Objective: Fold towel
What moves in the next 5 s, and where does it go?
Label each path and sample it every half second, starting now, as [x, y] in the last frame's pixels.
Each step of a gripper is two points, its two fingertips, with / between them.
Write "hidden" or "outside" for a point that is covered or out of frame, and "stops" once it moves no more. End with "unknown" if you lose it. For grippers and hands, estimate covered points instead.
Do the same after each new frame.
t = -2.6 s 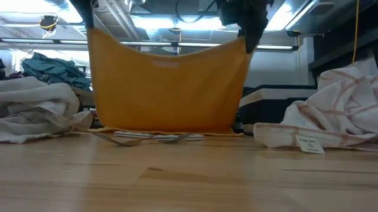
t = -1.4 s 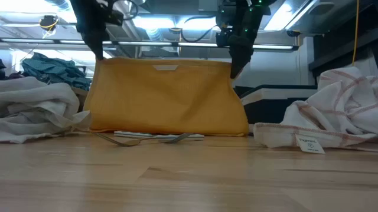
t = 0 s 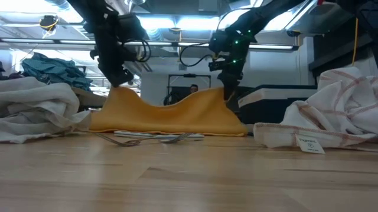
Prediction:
yellow towel: [170, 115] [169, 120] [169, 124] [169, 127] stops
robot's left gripper: [117, 86]/[117, 87] [113, 92]/[117, 95] [114, 95]/[120, 99] [119, 109]/[121, 111] [94, 130]/[95, 132] [82, 137]/[82, 138] [104, 115]/[104, 114] [114, 104]/[114, 106] [116, 111]/[116, 113] [111, 118]/[110, 120] [117, 111]/[117, 112]
robot's right gripper: [225, 100]/[225, 99] [225, 98]/[226, 97] [226, 100]/[228, 96] [228, 103]/[228, 102] [223, 128]/[222, 125] [238, 138]/[235, 137] [243, 136]/[236, 133] [244, 135]/[237, 132] [241, 135]/[235, 132] stops

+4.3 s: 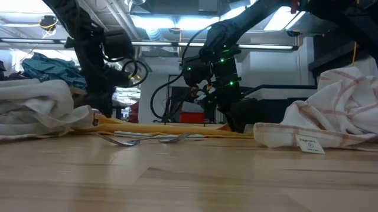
silver fork: [161, 139] [161, 139] [161, 139] [161, 139] [161, 139] [161, 139] [161, 139] [161, 139] [161, 139] [149, 139] [96, 140]
silver fork: [117, 140] [117, 140] [117, 140] [117, 140] [117, 140] [117, 140] [117, 140] [117, 140] [116, 140] [93, 143] hidden
robot's left gripper: [112, 115]/[111, 118] [113, 115]/[113, 116] [127, 110]/[127, 110] [117, 128]/[117, 128] [128, 125]/[128, 125] [119, 120]/[119, 120] [135, 117]/[135, 117] [141, 101]/[141, 101] [116, 119]/[116, 119] [116, 134]/[116, 134] [135, 128]/[135, 128]
robot's right gripper: [240, 136]/[234, 132] [239, 136]/[233, 132] [238, 137]/[233, 134] [238, 137]/[233, 134] [238, 137]/[233, 134] [237, 137]/[232, 134] [236, 137]/[231, 134] [239, 134]/[234, 130] [237, 138]/[233, 137] [237, 141]/[230, 141] [185, 139]/[178, 139]

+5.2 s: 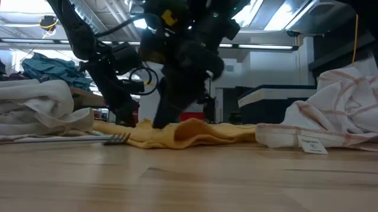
yellow towel: [174, 134] [174, 134] [174, 134] [174, 134] [158, 134] [146, 135] stops
silver fork: [68, 140] [68, 140] [68, 140] [68, 140] [27, 138] [15, 137] stops
robot's left gripper: [135, 128]/[135, 128] [139, 119]/[139, 119] [117, 130]/[117, 131] [117, 135]/[117, 135] [140, 136]/[140, 136] [156, 106]/[156, 106] [141, 65]/[141, 65] [107, 77]/[106, 75] [87, 90]/[70, 81] [71, 121]/[41, 119] [73, 144]/[42, 148]
robot's right gripper: [158, 127]/[154, 129] [169, 104]/[165, 102] [193, 114]/[191, 111] [213, 141]/[210, 138] [214, 150]/[212, 148] [207, 120]/[205, 119] [214, 92]/[211, 95] [222, 89]/[218, 94] [222, 85]/[212, 91] [241, 124]/[225, 124] [230, 140]/[215, 137]

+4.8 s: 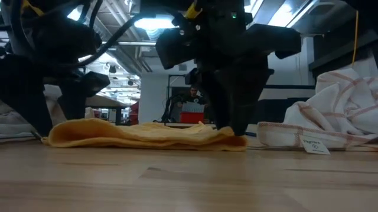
yellow towel: [146, 135] [149, 136] [152, 129] [148, 94] [141, 80] [135, 90] [128, 113] [121, 137] stops
robot's left gripper: [74, 132]/[44, 134] [70, 149]/[46, 152] [58, 140]/[57, 140] outside outside [43, 25]/[43, 25] [75, 75]/[75, 75] [88, 99]/[87, 102] [33, 109]/[19, 103] outside [8, 141]/outside
robot's right gripper: [240, 137]/[224, 135] [231, 163]/[216, 156] [231, 160]/[230, 160] [271, 101]/[267, 103] outside [218, 31]/[218, 32] [219, 79]/[218, 79] [214, 102]/[212, 98] [247, 92]/[240, 100] [223, 88]/[210, 94] [235, 154]/[220, 146]

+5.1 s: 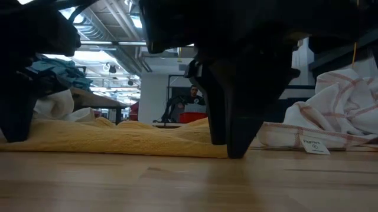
yellow towel: [118, 139] [128, 142] [137, 145] [145, 147] [144, 147] [144, 147] [144, 130] [146, 71] [137, 77] [129, 92] [125, 106]
robot's left gripper: [8, 147]/outside outside outside outside outside outside outside outside outside [52, 61]/[52, 61] [80, 73]/[80, 73]
robot's right gripper: [235, 162]/[220, 152] [251, 163]/[249, 162] [301, 168]/[300, 167] [297, 166]/[272, 165] [293, 180]/[261, 174] [292, 199]/[277, 194] [279, 129]/[278, 130] outside [246, 12]/[246, 12] [207, 55]/[207, 55] [199, 69]/[199, 69]

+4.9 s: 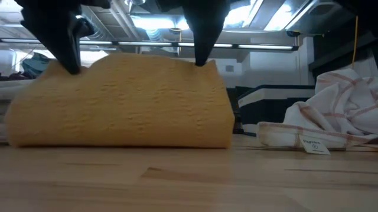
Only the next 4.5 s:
yellow towel: [123, 104] [133, 114] [130, 128] [130, 128] [130, 128] [130, 128] [131, 129] [130, 129] [126, 128] [126, 128]
robot's left gripper: [75, 72]/[75, 72] [101, 74]/[100, 75] [101, 77]/[100, 79] [91, 79]/[86, 78] [110, 84]/[105, 85] [105, 102]/[100, 102] [93, 125]/[87, 126] [93, 126]/[87, 128] [89, 127]/[82, 128] [90, 126]/[83, 128]
robot's right gripper: [200, 67]/[200, 68] [193, 73]/[194, 72] [193, 76]/[195, 76] [190, 75]/[191, 77] [202, 101]/[202, 102] [209, 103]/[210, 107] [228, 128]/[227, 131] [229, 120]/[229, 127] [226, 118]/[227, 122] [224, 122]/[225, 125]

